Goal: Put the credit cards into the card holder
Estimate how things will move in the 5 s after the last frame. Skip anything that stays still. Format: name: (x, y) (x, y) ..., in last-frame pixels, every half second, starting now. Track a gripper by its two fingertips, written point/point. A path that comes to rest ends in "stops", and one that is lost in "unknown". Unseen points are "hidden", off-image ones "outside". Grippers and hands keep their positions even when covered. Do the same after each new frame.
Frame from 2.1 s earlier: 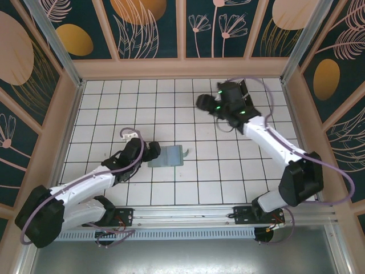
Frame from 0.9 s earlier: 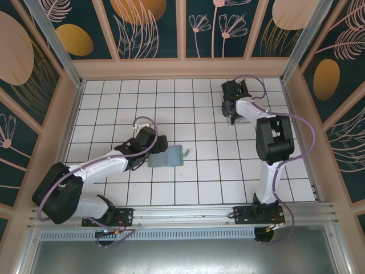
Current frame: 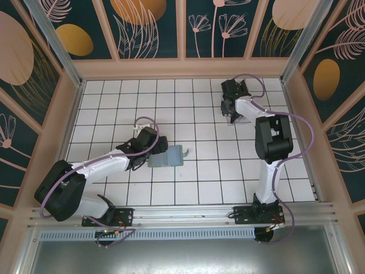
black credit card: (228, 114) (228, 114) (228, 114) (228, 114) (228, 114) (228, 113) (227, 113) (227, 113) (227, 112) (223, 110) (206, 115)
robot's right gripper: (230, 111)/(233, 111) (231, 111)/(231, 111) (228, 112)/(233, 112) (230, 112)/(231, 112) (229, 113)/(232, 113) (229, 114)/(232, 114) (229, 111)/(231, 111) (229, 112)/(230, 112) (230, 111)/(230, 111) (228, 105)/(228, 105) (206, 106)/(206, 106)

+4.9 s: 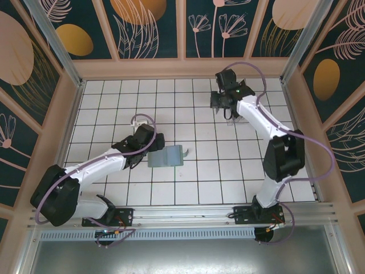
blue-green card holder wallet: (166, 156) (166, 156) (166, 156) (166, 156) (168, 154) (173, 152) (174, 153) stops
black credit card: (217, 107) (176, 138) (168, 150) (167, 155) (171, 154) (176, 151) (178, 151) (179, 151) (180, 151) (181, 149) (181, 147)
robot's left gripper: (139, 140)/(159, 137) (132, 148)/(152, 145) (125, 147)/(145, 141) (126, 148)/(145, 142) (126, 148)/(145, 143) (129, 147)/(149, 143) (143, 143)/(163, 143) (146, 147)/(165, 148) (145, 150)/(164, 152) (142, 150)/(161, 152) (142, 151)/(161, 152)
robot's right gripper: (218, 101)/(218, 101) (180, 134)/(180, 134) (171, 145)/(171, 145) (170, 151)/(170, 151) (174, 151)/(174, 151) (182, 145)/(182, 145) (183, 145)/(183, 145) (183, 147)/(183, 147) (183, 148)/(183, 148) (183, 148)/(183, 148) (184, 144)/(184, 144)

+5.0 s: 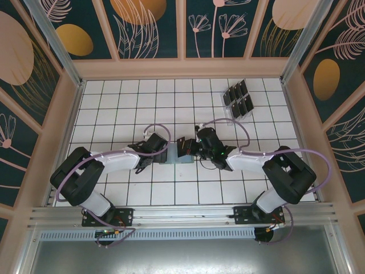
black credit card: (181, 147) (182, 150) (180, 148) (180, 151) stops
robot's right gripper: (184, 144)/(184, 144) (185, 146)/(185, 146) (184, 147)/(184, 147) (184, 149)/(184, 149) stops

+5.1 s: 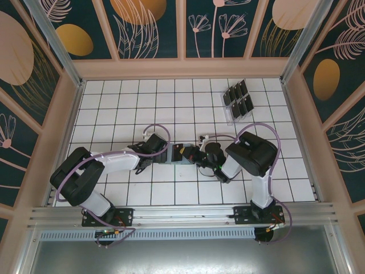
black credit card: (177, 152) (176, 152) (176, 152) (175, 152) (175, 151) (175, 151) (175, 151) (174, 152) (172, 153) (170, 154) (174, 154)
robot's left gripper: (142, 151)/(161, 152) (142, 151)/(161, 152) (142, 151)/(161, 152) (142, 152)/(161, 153) (142, 151)/(161, 150) (134, 154)/(154, 151) stops
robot's right gripper: (182, 150)/(182, 150) (181, 150)/(181, 150) (179, 150)/(179, 150) (176, 146)/(180, 149) (171, 144)/(178, 147) (170, 143)/(180, 145) (174, 144)/(181, 144) (176, 146)/(179, 146) (172, 148)/(175, 148) (165, 149)/(172, 149) (172, 148)/(181, 148)

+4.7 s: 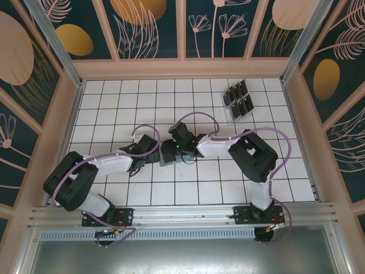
blue-green card holder wallet: (176, 154) (184, 154) (184, 154) (183, 154) (182, 154) stops
black credit card: (169, 154) (177, 154) (177, 154) (177, 154) (175, 154) (174, 155) stops
robot's left gripper: (134, 155)/(153, 153) (136, 152)/(155, 150) (137, 152)/(156, 150) (138, 152)/(157, 151) (138, 152)/(157, 151) (138, 152)/(158, 151) (139, 152)/(158, 151) (140, 147)/(159, 146) (140, 149)/(160, 147) (141, 149)/(161, 147) (144, 149)/(162, 149)
robot's right gripper: (165, 148)/(174, 149) (173, 146)/(182, 147) (174, 146)/(179, 146) (176, 150)/(183, 151) (176, 152)/(183, 152) (173, 152)/(181, 153) (171, 150)/(180, 151) (181, 145)/(191, 145) (181, 147)/(191, 147) (178, 148)/(187, 148) (174, 147)/(182, 150)

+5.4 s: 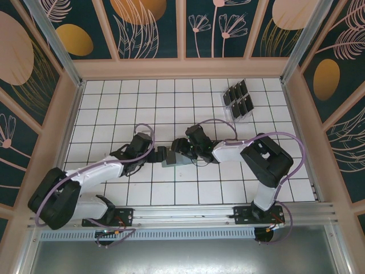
robot's left gripper: (144, 151)/(163, 151) (151, 156)/(169, 156) (155, 159)/(173, 159) (159, 157)/(176, 157) (157, 157)/(175, 157) (156, 156)/(175, 157) (156, 156)/(175, 157) (149, 156)/(168, 155) (145, 155)/(164, 153) (149, 144)/(168, 142) (149, 139)/(168, 138)
robot's right gripper: (173, 147)/(181, 150) (173, 146)/(180, 150) (172, 146)/(180, 150) (171, 145)/(178, 149) (172, 146)/(179, 150) (173, 139)/(180, 143) (177, 144)/(184, 149) (165, 143)/(172, 147) (168, 132)/(177, 135) (224, 95)/(233, 97) (233, 107)/(241, 107)

